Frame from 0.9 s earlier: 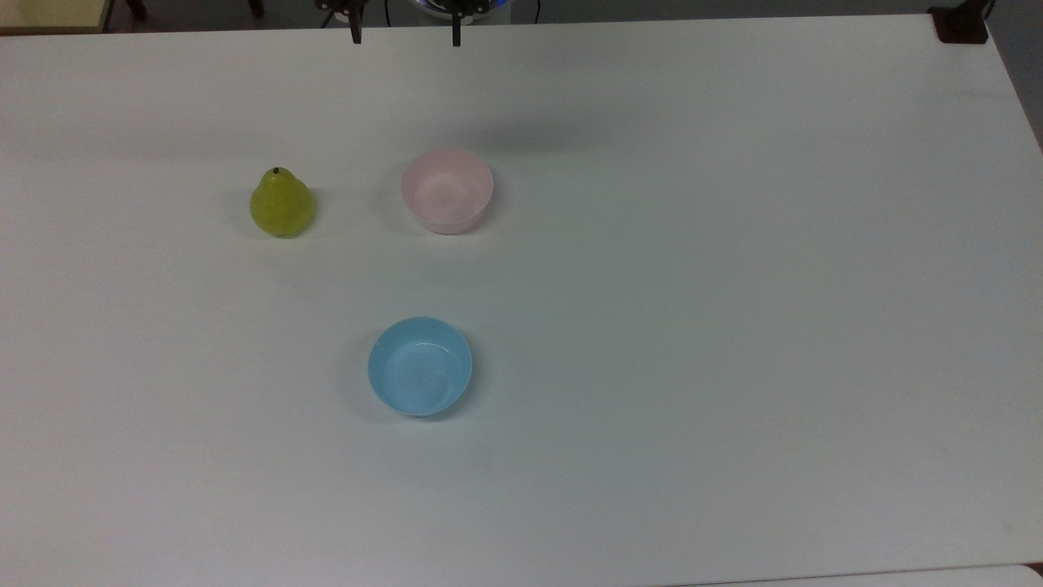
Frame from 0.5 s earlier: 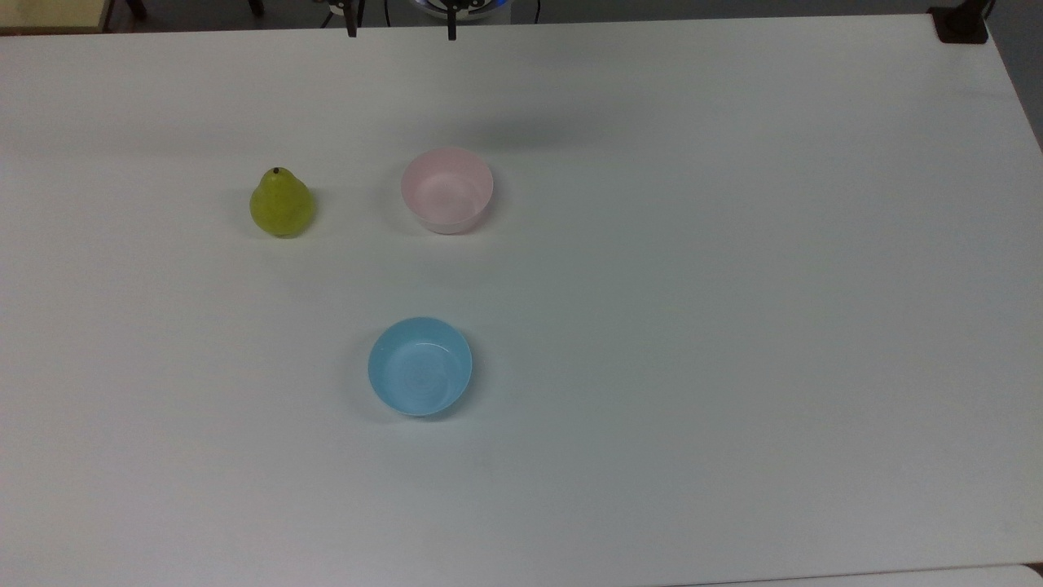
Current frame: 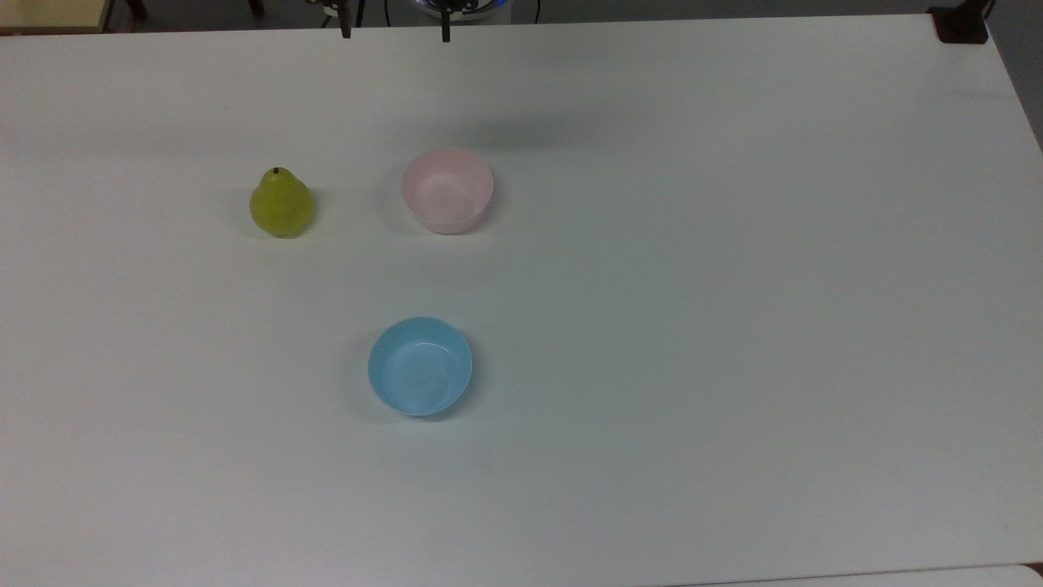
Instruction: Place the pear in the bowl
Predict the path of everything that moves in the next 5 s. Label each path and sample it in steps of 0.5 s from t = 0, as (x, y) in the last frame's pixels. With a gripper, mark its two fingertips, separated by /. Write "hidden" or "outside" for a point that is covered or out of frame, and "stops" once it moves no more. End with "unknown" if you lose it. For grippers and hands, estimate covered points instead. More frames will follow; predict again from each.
green pear: (282, 202) (282, 202) (282, 202) (282, 202) (281, 202) (270, 201) (278, 169) (382, 167) (441, 172) (447, 185) (443, 183)
gripper: (351, 33)/(440, 35) (290, 36)/(378, 41) (234, 80)/(317, 84) (230, 166)/(305, 169) (243, 207)/(310, 208) (248, 213)/(304, 214) (249, 175)/(307, 176) (370, 169)/(427, 171) (415, 177)/(471, 179) (421, 184)/(482, 188) (411, 168)/(483, 174)

